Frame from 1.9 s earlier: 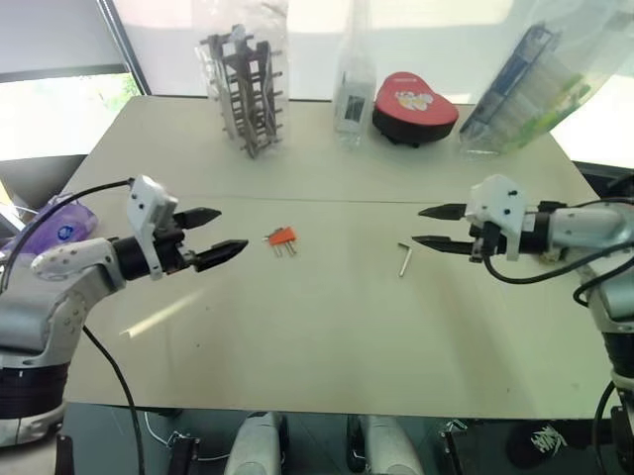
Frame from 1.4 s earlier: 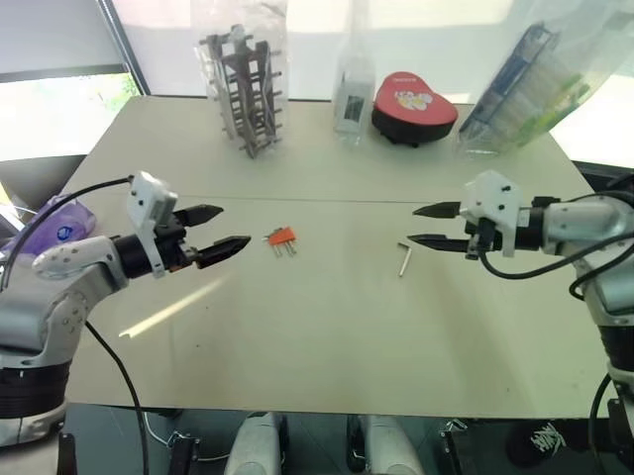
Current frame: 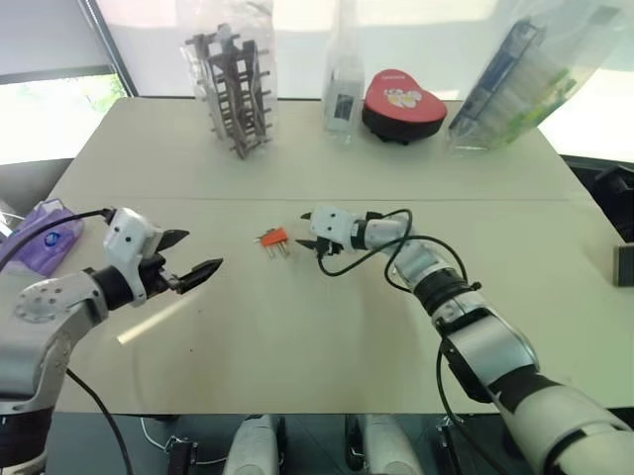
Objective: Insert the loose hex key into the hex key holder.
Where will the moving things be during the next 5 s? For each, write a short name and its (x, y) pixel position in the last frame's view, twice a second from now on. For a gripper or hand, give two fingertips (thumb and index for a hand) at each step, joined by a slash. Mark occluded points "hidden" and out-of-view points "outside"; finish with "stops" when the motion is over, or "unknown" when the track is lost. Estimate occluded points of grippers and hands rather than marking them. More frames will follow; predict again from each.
orange hex key holder: (273, 240) (271, 241) (265, 242) (263, 243) (261, 244) (290, 214) (294, 201) stops
left gripper: (190, 233)/(223, 259) (186, 234)/(221, 260) (187, 234)/(223, 261) (185, 234)/(222, 260) (183, 228)/(221, 254) (221, 201)/(253, 228) (268, 187)/(290, 212) (289, 188)/(300, 204) (295, 195)/(305, 204) stops
right gripper: (300, 217)/(294, 240) (292, 211)/(283, 252) (283, 217)/(271, 255) (279, 227)/(264, 256) (274, 235)/(266, 252) (301, 202)/(301, 221) (306, 187)/(309, 208) (303, 189)/(307, 212) (306, 186)/(308, 212) (341, 193)/(334, 223) (382, 204)/(366, 238)

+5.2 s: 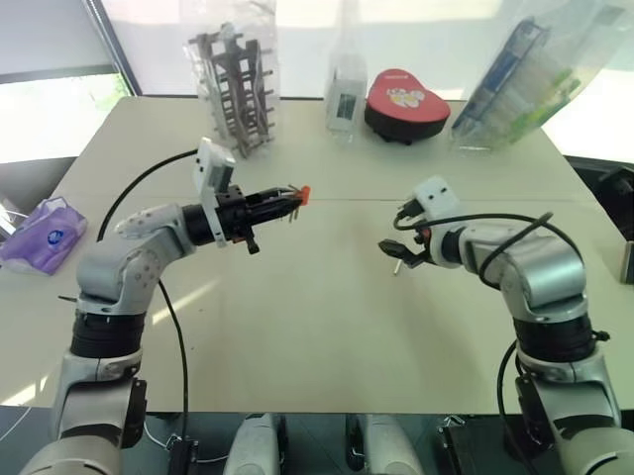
orange hex key holder: (295, 200) (294, 202) (295, 203) (311, 199) (322, 193) (324, 186) (321, 180) (323, 181) (324, 181) (322, 180) (324, 187)
silver hex key: (400, 257) (401, 256) (402, 258) (387, 198) (364, 153) (343, 144) (332, 138) (335, 138) (337, 139) (337, 141) (335, 155)
left gripper: (295, 192)/(302, 201) (294, 194)/(302, 203) (295, 195)/(302, 204) (310, 191)/(318, 199) (321, 185)/(329, 193) (324, 178)/(331, 186) (321, 171)/(329, 179) (323, 172)/(330, 180) (324, 172)/(332, 180) (322, 170)/(330, 177) (324, 178)/(331, 185)
right gripper: (399, 208)/(378, 243) (391, 228)/(382, 259) (388, 238)/(381, 250) (379, 177)/(375, 186) (362, 131)/(359, 139) (344, 123)/(340, 129) (335, 118)/(330, 124) (338, 117)/(333, 124) (341, 118)/(336, 125) (344, 121)/(338, 128) (340, 132)/(335, 139)

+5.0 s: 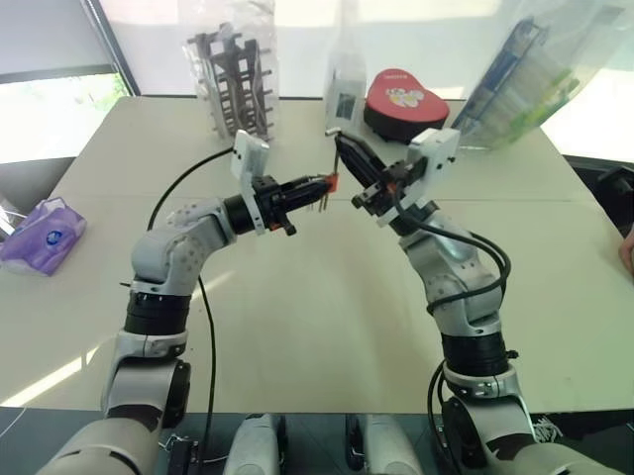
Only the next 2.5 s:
orange hex key holder: (324, 187) (323, 181) (346, 193) (407, 256) (392, 288) (388, 291)
silver hex key: (335, 155) (332, 179) (355, 194) (416, 260) (402, 292) (398, 296)
dark gray rectangular device: (632, 262) (632, 262) hidden (608, 192) (605, 192) (602, 193)
left gripper: (324, 178)/(331, 185) (324, 169)/(331, 176) (346, 182)/(354, 189) (408, 242)/(414, 248) (393, 274)/(400, 280) (387, 269)/(396, 274)
right gripper: (340, 132)/(335, 139) (357, 152)/(331, 169) (431, 217)/(400, 233) (470, 236)/(434, 251) (473, 240)/(435, 255) (461, 236)/(424, 251)
human hand: (624, 252)/(631, 273) (624, 252)/(631, 273) (625, 234)/(630, 254) (630, 174)/(613, 218) (625, 172)/(616, 220) (622, 175)/(607, 221)

